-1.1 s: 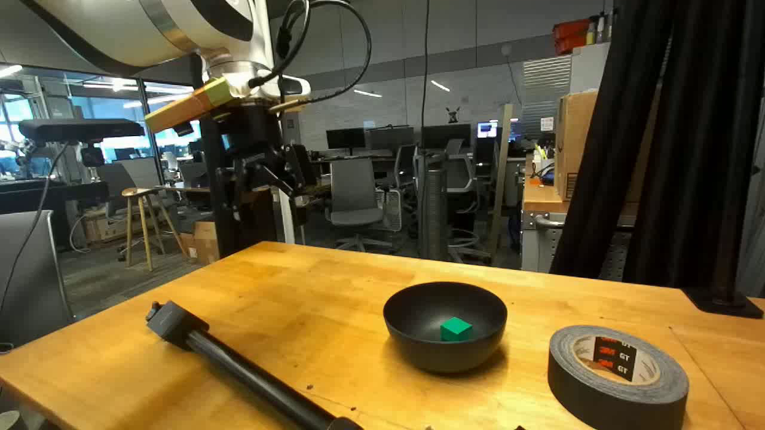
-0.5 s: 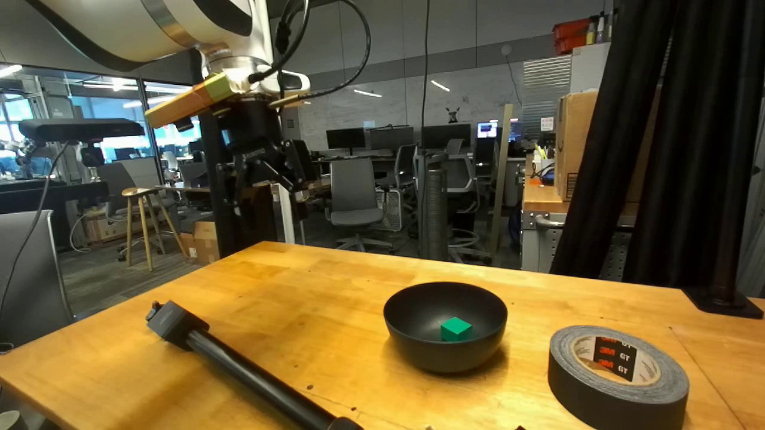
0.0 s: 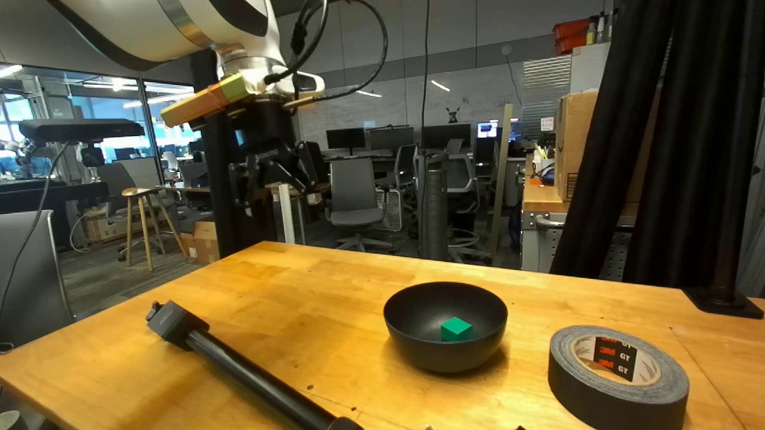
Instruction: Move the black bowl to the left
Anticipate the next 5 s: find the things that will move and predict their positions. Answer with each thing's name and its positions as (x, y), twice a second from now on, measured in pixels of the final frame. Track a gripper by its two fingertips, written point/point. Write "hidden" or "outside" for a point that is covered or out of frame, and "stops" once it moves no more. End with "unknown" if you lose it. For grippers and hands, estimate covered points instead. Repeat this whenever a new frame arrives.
gripper: (313, 221)/(266, 230) (375, 218)/(325, 221) (393, 222)/(344, 224) (407, 250)/(357, 246) (409, 270)/(359, 261) (401, 286)/(352, 274) (396, 301)/(350, 282) (412, 323)/(366, 295) (419, 337)/(373, 306) (414, 335)/(369, 306) (397, 324)/(358, 301)

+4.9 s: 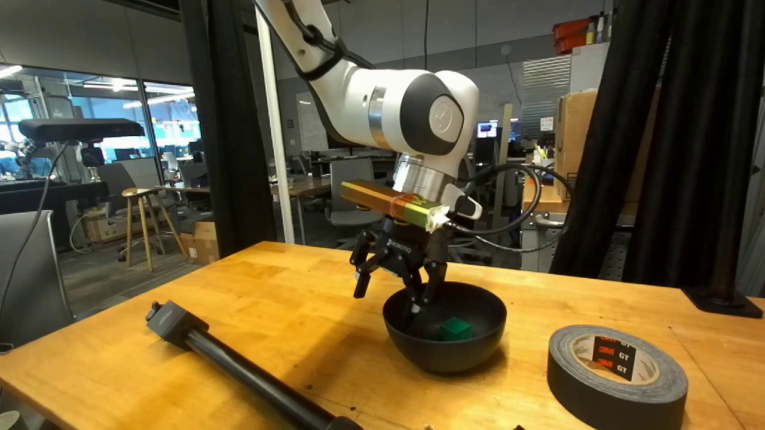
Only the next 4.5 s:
black bowl: (445, 326) (429, 325) (411, 327) (406, 324) (371, 305) (335, 289) (298, 281) (287, 279) stops
green cube: (455, 331) (446, 330) (426, 334) (420, 332) (382, 313) (353, 299) hidden hidden (295, 287) (295, 287)
gripper: (405, 326)/(360, 300) (377, 318)/(357, 308) (365, 306)/(361, 304) (362, 299)/(360, 298) (330, 276)/(328, 275) (293, 275)/(291, 275) (258, 276)/(255, 277) (253, 276)/(238, 280) stops

